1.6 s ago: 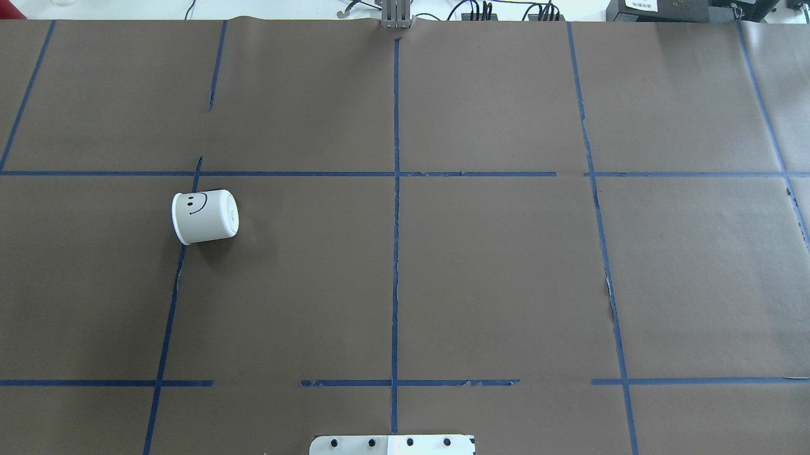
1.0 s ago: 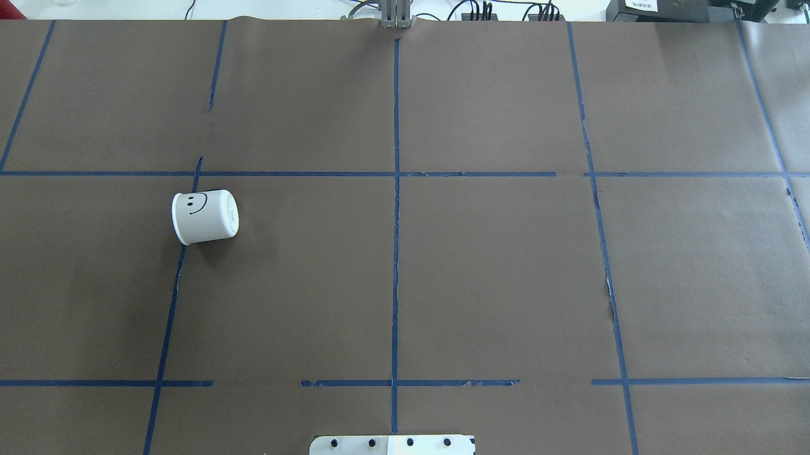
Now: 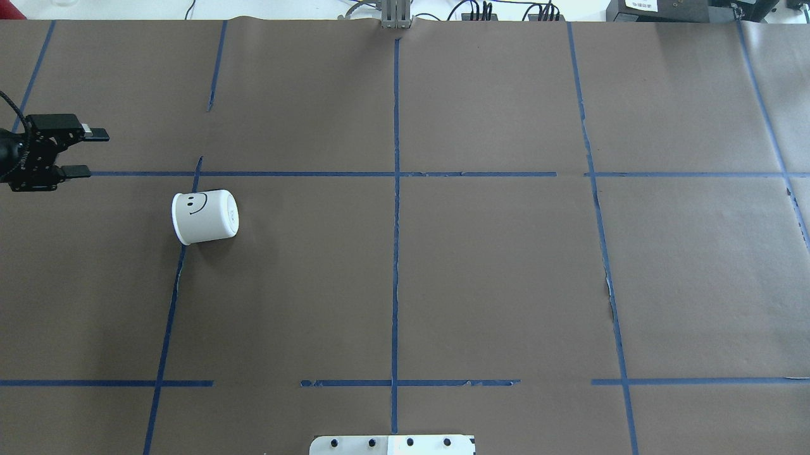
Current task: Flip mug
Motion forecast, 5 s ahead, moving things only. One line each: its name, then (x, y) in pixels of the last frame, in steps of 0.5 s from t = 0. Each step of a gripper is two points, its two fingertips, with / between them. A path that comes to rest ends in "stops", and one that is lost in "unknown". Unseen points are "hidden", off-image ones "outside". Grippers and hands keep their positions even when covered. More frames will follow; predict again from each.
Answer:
white smiley mug: (205, 216) (205, 216) (205, 216) (205, 216) (205, 216) (205, 216) (205, 216) (205, 215) (207, 199) (217, 183) (275, 169)
robot's left gripper: (86, 171)/(104, 138) (125, 173)/(128, 140) (163, 194)/(165, 163) (170, 216)/(175, 187) (184, 239)/(191, 214) (182, 227)/(183, 204) (188, 208)/(186, 185) (201, 200)/(201, 182) (202, 188)/(201, 186) (209, 170)/(209, 168) (282, 141)/(283, 139)

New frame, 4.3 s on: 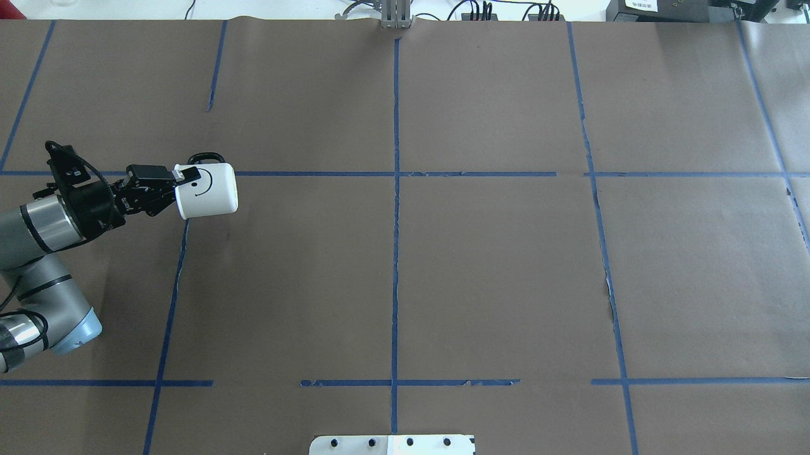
white smiley mug: (206, 188) (246, 174) (331, 161) (364, 186) (387, 206) hidden hidden hidden hidden (397, 220) (397, 220)
robot's left gripper: (201, 175)/(200, 173) (250, 153)/(251, 151) (337, 140)/(339, 137) (390, 182)/(393, 181) (400, 199)/(403, 197) (406, 200)/(409, 198) (407, 197)/(410, 196) (412, 208)/(415, 207) (409, 213)/(425, 208) (364, 169)/(414, 161) (213, 87)/(274, 86)

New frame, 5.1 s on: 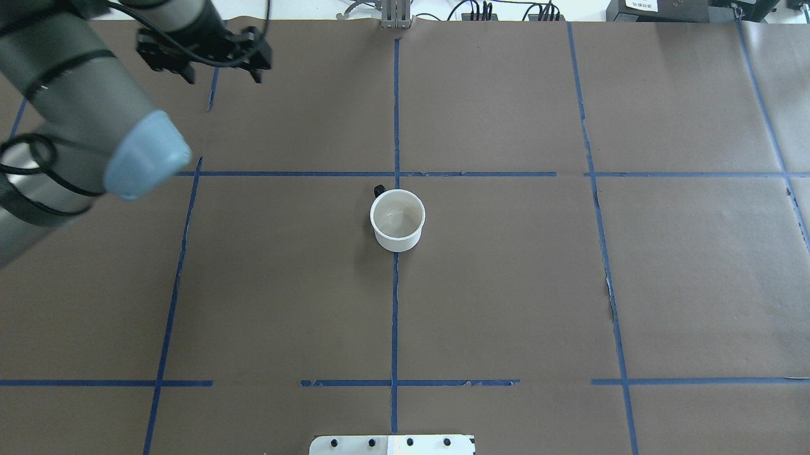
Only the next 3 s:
robot's left gripper: (191, 78)/(252, 78) outside/(7, 54) outside outside outside outside outside

